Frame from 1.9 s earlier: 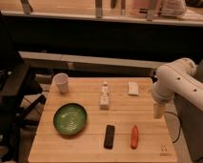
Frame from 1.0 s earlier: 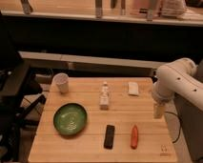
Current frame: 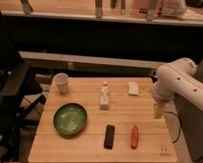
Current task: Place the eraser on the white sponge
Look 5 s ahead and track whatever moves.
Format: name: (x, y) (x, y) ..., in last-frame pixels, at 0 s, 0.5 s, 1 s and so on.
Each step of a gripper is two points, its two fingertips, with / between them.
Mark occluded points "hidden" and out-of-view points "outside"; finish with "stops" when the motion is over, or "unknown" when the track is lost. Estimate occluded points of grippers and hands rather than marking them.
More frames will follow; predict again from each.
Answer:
robot's right gripper: (156, 117)/(150, 94) (150, 120)/(141, 97) (148, 121)/(138, 98) (144, 121)/(131, 100) (139, 122)/(124, 103) (136, 124)/(119, 106) (133, 125)/(115, 109) (130, 129)/(111, 114) (128, 132)/(108, 118) (126, 135)/(106, 122) (124, 137)/(104, 125)

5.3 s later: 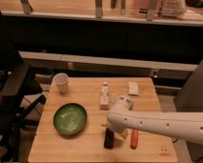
black rectangular eraser: (109, 137) (109, 137) (109, 137) (109, 137) (109, 137) (109, 137) (109, 137) (109, 137) (112, 139) (114, 137) (116, 135)
robot's right gripper: (123, 137)/(103, 126) (122, 139)/(101, 128) (121, 140)/(101, 129) (121, 141)/(101, 130) (122, 141)/(101, 131) (122, 142)/(102, 131) (123, 142)/(102, 132) (122, 142)/(104, 133) (119, 140)/(107, 134) (118, 137)/(109, 133) (120, 135)/(112, 130)

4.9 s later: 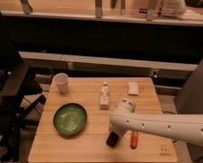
black rectangular eraser: (115, 135) (119, 133) (122, 130) (124, 129) (125, 128) (125, 127) (126, 126) (127, 125) (128, 124) (129, 123) (129, 122)
robot's right gripper: (120, 135)/(111, 131) (125, 133)/(115, 127) (125, 130)/(118, 126) (126, 128)/(121, 125) (126, 127)/(124, 125) (126, 126)/(124, 125) (128, 125)/(125, 124) (129, 125)/(125, 123) (130, 124)/(127, 122) (131, 122)/(128, 121) (131, 121)/(128, 120)

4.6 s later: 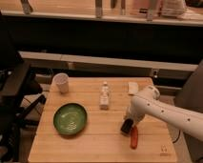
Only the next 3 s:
black rectangular eraser: (129, 122) (129, 121) (130, 120) (131, 119) (132, 117) (134, 114) (136, 111)
robot's right gripper: (131, 122)/(128, 120) (131, 121)/(128, 119) (132, 120)/(129, 119) (133, 119)/(130, 117) (134, 118)/(131, 116) (136, 116)/(134, 115) (138, 110)/(136, 109)

